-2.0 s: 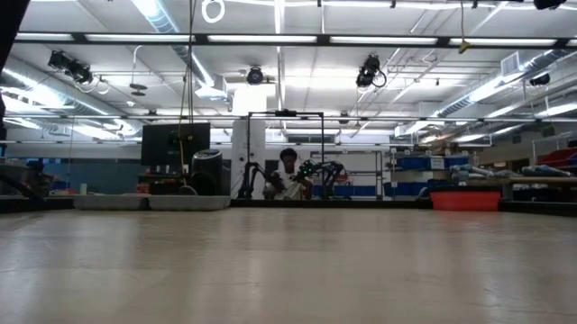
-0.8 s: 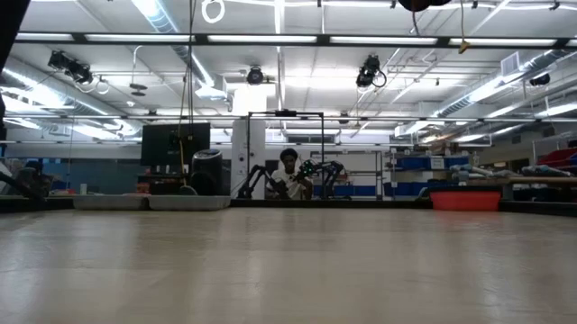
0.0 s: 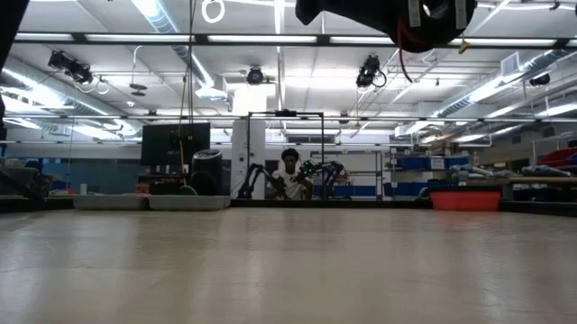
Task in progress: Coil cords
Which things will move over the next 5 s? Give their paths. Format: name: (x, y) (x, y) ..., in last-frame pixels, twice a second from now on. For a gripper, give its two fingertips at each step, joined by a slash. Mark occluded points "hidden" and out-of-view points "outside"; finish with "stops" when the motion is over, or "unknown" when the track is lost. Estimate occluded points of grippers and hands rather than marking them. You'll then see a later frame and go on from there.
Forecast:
black spool of red cable: (435, 11) (487, 7) (429, 98) (400, 143) (394, 153) (381, 174) (366, 189) (356, 191) (351, 192) (348, 192) (345, 192)
robot's left gripper: (394, 24)/(394, 24) (447, 10)/(447, 10) (392, 121)/(392, 121) (361, 178)/(361, 178) (369, 165)/(369, 165) (358, 184)/(358, 184) (333, 210)/(333, 210) (333, 211)/(333, 211) (330, 213)/(333, 215) (325, 220)/(327, 222) (298, 195)/(298, 195)
robot's right gripper: outside outside (499, 45)/(493, 51) (435, 106)/(432, 109) (415, 108)/(414, 109) (419, 125)/(417, 127) (417, 119)/(411, 124) stops

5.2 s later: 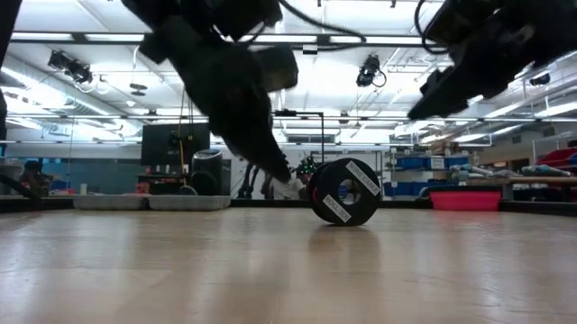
robot's left gripper: (290, 184)/(289, 182) outside outside (151, 5)/outside (157, 63)/(147, 55) (138, 107)/(128, 102) (108, 147)/(96, 144) (118, 116)/(108, 112) (133, 119)/(125, 116) (137, 96)/(130, 91) (141, 72)/(134, 66)
robot's right gripper: (423, 111)/(411, 119) outside outside (520, 18)/(490, 32) (519, 19)/(489, 33) (527, 39)/(497, 51) (537, 43)/(506, 54) (538, 48)/(507, 59) (538, 102)/(506, 109) (534, 82)/(503, 90) (531, 62)/(500, 72)

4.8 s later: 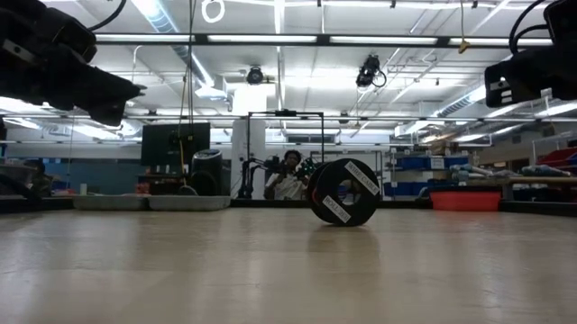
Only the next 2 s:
robot's left gripper: (137, 95)/(130, 90) (142, 54)/(135, 47) stops

